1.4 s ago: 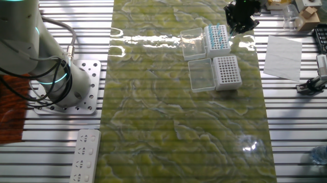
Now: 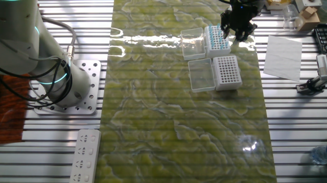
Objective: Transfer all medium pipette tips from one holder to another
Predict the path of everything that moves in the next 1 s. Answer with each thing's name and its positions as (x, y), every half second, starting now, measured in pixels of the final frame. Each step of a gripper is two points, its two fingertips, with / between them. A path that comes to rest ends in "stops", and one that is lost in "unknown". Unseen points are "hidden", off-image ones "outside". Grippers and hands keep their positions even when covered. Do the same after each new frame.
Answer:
gripper: (224, 40)/(233, 46) (218, 42)/(219, 42) (197, 38)/(197, 38)

